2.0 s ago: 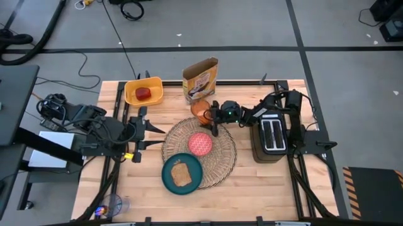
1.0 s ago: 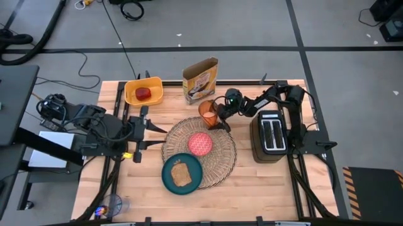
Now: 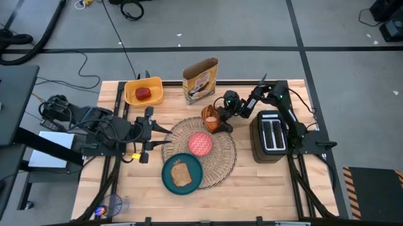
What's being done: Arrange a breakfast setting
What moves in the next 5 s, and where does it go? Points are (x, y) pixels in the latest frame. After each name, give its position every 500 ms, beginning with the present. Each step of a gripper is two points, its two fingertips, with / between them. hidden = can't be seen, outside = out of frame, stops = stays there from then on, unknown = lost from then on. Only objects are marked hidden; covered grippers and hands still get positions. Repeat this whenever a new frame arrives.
yellow cereal box: (200, 81) (200, 81) (200, 81) (200, 81) (200, 81) (200, 81) (200, 81) (200, 81) (200, 81) (199, 74) (197, 62)
robot's left gripper: (172, 134)/(171, 142) (172, 130)/(172, 137) (172, 129)/(172, 137) (172, 129)/(172, 137) (172, 125)/(172, 132) (172, 100)/(174, 107) (171, 82)/(179, 95) (179, 75)/(186, 87) (183, 78)/(189, 88) (187, 76)/(193, 84) (190, 69)/(190, 69)
robot's right gripper: (211, 133)/(203, 124) (215, 131)/(205, 121) (218, 129)/(208, 120) (220, 125)/(211, 115) (225, 127)/(219, 115) (230, 120)/(229, 106) (238, 132)/(232, 116) (237, 153)/(229, 137) (232, 155)/(225, 139) (231, 155)/(223, 139) (228, 147)/(222, 129)

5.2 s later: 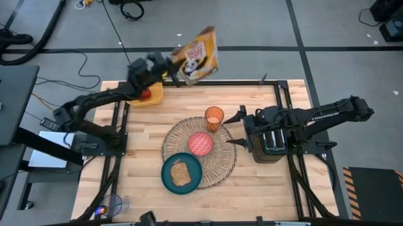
yellow cereal box: (196, 57) (192, 71) (191, 86) (195, 82) (200, 84) (210, 88) (210, 87) (213, 91) (220, 119) (230, 147) (236, 155)
robot's left gripper: (185, 58)/(185, 58) (174, 72)/(174, 73) (169, 87)/(169, 88) (177, 87)/(177, 87) (182, 91)/(182, 91) (189, 90)/(189, 91) (191, 90)/(191, 92) (180, 92)/(179, 106) (174, 122)/(172, 134) (176, 129)/(175, 141) (181, 130)/(181, 141)
robot's right gripper: (225, 141)/(223, 123) (220, 131)/(219, 114) (217, 121)/(219, 101) (222, 110)/(226, 90) (229, 107)/(233, 87) (230, 107)/(232, 90) (231, 101)/(233, 89) (236, 104)/(237, 92) (244, 125)/(243, 113) (252, 152)/(250, 141) (258, 160)/(258, 150)

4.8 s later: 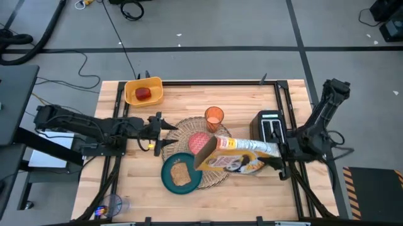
yellow cereal box: (236, 155) (237, 154) (230, 149) (230, 147) (229, 144) (228, 142) (227, 140) (225, 139) (224, 139) stops
robot's right gripper: (258, 158)/(256, 148) (255, 160)/(256, 150) (245, 156)/(248, 148) (242, 151)/(244, 143) (243, 148)/(245, 139) (242, 145)/(244, 136) (242, 143)/(244, 134) (242, 141)/(243, 131) (240, 141)/(241, 131) stops

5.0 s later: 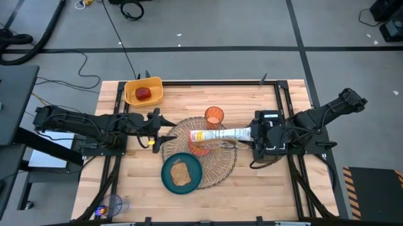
yellow cereal box: (221, 139) (225, 138) (228, 139) (231, 143) (231, 144) (232, 145) (232, 136) (229, 121) (226, 110) (222, 98) (219, 89)
robot's left gripper: (177, 126)/(177, 137) (177, 126)/(177, 137) (177, 126)/(177, 138) (177, 126)/(178, 137) (178, 127)/(177, 139) (170, 123)/(168, 136) (163, 118)/(162, 132) (176, 113)/(175, 130) (197, 97)/(197, 113) (210, 88)/(209, 104) (212, 90)/(211, 95)
robot's right gripper: (238, 140)/(238, 130) (238, 140)/(239, 131) (245, 141)/(247, 132) (246, 144)/(247, 135) (247, 144)/(248, 136) (248, 146)/(249, 138) (250, 145)/(251, 136) (252, 131)/(252, 121) (248, 110)/(249, 100) (241, 105)/(242, 96) (240, 103)/(241, 94)

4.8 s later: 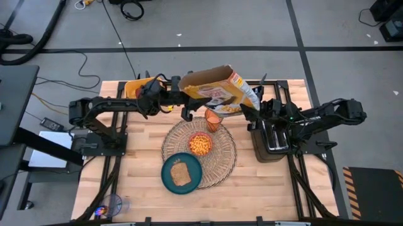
yellow cereal box: (220, 91) (218, 85) (199, 59) (200, 66) (207, 82) stops
robot's left gripper: (212, 89)/(211, 98) (208, 82)/(208, 86) (184, 50)/(186, 54) (195, 70)/(197, 73) (200, 82)/(201, 84) (193, 85)/(195, 89) (180, 89)/(184, 96) (174, 110)/(175, 118) (159, 161)/(153, 170) (139, 186)/(131, 193) (119, 186)/(117, 194)
robot's right gripper: (240, 103)/(241, 95) (237, 102)/(239, 90) (233, 97)/(242, 82) (227, 114)/(232, 98) (226, 117)/(232, 102) (226, 122)/(230, 107) (224, 123)/(228, 107) (224, 123)/(228, 106) (224, 125)/(227, 108) (212, 139)/(216, 121) (200, 132)/(206, 114)

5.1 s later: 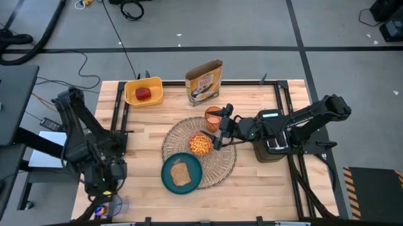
clear plastic cup: (115, 205) (115, 205) (118, 204) (120, 200) (121, 189) (122, 178) (123, 183) (125, 186) stops
iridescent metal spoon: (108, 208) (108, 208) hidden hidden hidden hidden hidden hidden (123, 194) stops
robot's left gripper: (117, 185)/(116, 193) (114, 188)/(113, 196) (116, 192)/(115, 200) (125, 191)/(125, 192) (125, 170)/(125, 170) (122, 169)/(122, 170) (121, 175)/(121, 175) (122, 177)/(123, 179) (118, 177)/(120, 182) (125, 190)/(124, 195) (122, 199)/(118, 204)
robot's right gripper: (200, 131)/(206, 113) (199, 131)/(205, 114) (200, 137)/(204, 119) (202, 143)/(207, 125) (208, 155)/(213, 136) (210, 158)/(214, 139) (213, 168)/(216, 148) (218, 177)/(219, 157) (218, 178)/(219, 157) (214, 169)/(216, 150) (212, 167)/(214, 147)

